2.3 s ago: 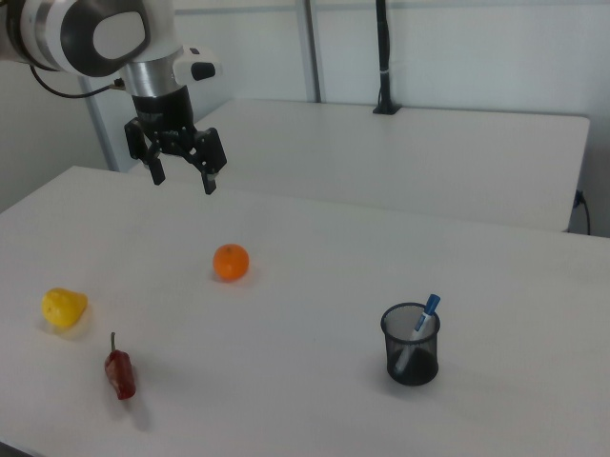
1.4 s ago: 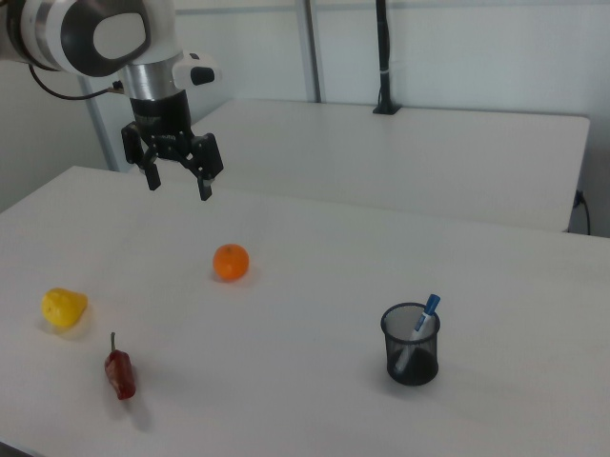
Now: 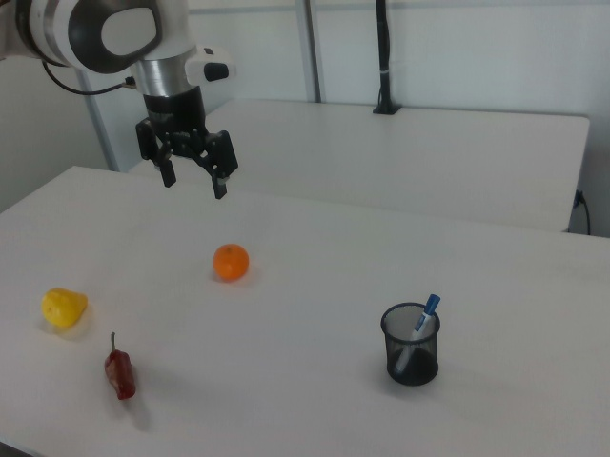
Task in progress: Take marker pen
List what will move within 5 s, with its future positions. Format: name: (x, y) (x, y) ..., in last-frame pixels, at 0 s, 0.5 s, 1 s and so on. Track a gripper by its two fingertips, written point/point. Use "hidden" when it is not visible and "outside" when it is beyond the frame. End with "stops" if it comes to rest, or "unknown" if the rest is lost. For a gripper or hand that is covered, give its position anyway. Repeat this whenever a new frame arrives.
blue and white marker pen: (417, 334) (417, 334) (417, 334) (417, 334) (417, 334) (417, 334) (417, 334) (421, 337) (424, 339) (417, 305) (392, 263)
black mesh pen holder: (411, 344) (411, 344) (411, 344) (411, 344) (411, 344) (411, 344) (411, 344) (418, 349) (424, 353) stops
gripper: (222, 196)/(175, 185) (281, 188)/(235, 176) (361, 218)/(316, 210) (419, 258)/(377, 243) (436, 284)/(398, 269) (441, 302)/(413, 291) (447, 310)/(422, 300) (444, 310)/(433, 306) (444, 309)/(436, 306) (448, 277)/(440, 275) (417, 222)/(409, 219)

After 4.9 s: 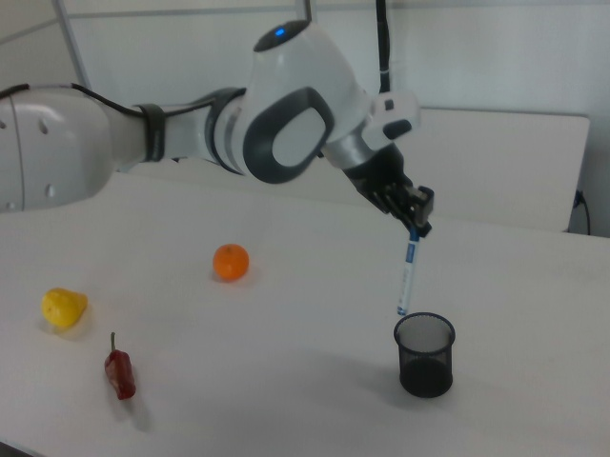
blue and white marker pen: (409, 269) (311, 231) (228, 205) (198, 229) (167, 253) (142, 273) (143, 280) (143, 283) stops
gripper: (428, 233)/(420, 230) (343, 183)/(335, 180) (239, 170)/(232, 167) (176, 194)/(169, 192) (160, 231)/(154, 229) (163, 250)/(157, 248) (165, 258)/(159, 256) (171, 269)/(163, 266) (181, 267)/(152, 257) (184, 255)/(154, 245) (191, 219)/(161, 208)

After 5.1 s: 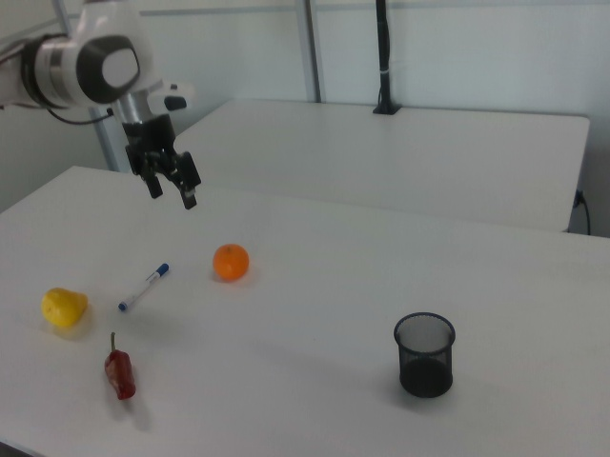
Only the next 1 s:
gripper: (192, 209)/(161, 199) (153, 183)/(113, 172) (158, 178)/(114, 165)

